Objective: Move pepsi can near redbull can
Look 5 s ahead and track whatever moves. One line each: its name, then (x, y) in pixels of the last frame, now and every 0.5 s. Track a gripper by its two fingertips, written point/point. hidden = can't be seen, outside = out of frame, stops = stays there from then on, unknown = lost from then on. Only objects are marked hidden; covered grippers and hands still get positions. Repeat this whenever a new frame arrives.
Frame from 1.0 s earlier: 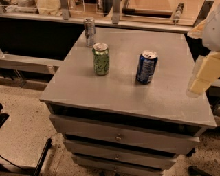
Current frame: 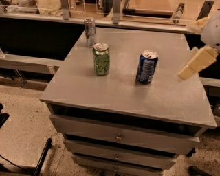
blue pepsi can: (147, 67) (147, 67) (147, 67) (147, 67) (147, 67) (145, 67) (144, 66) (143, 64) (143, 54) (138, 43) (134, 33)
robot gripper with yellow fingers: (179, 78)/(187, 27) (158, 67)/(171, 29) (142, 65)/(159, 39) (139, 67)/(155, 45) (137, 69)/(151, 51) (137, 65)/(149, 52) (137, 62)/(148, 51) (137, 60)/(147, 49) (136, 50)/(147, 39) (132, 39)/(142, 28) (127, 28)/(138, 18)

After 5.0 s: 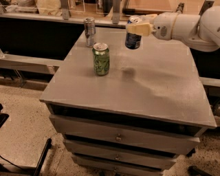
blue pepsi can: (134, 33) (125, 32) (116, 31) (108, 31) (106, 32) (106, 33) (107, 34) (107, 34) (106, 34) stops
robot gripper with yellow fingers: (127, 28)/(138, 18) (117, 27)/(128, 17) (108, 26)/(118, 17) (100, 26)/(110, 17) (98, 26)/(108, 18) (97, 27)/(107, 19) (98, 29)/(108, 20) (98, 29)/(108, 20) (97, 30)/(107, 21) (99, 32)/(117, 19) (112, 30)/(131, 15)

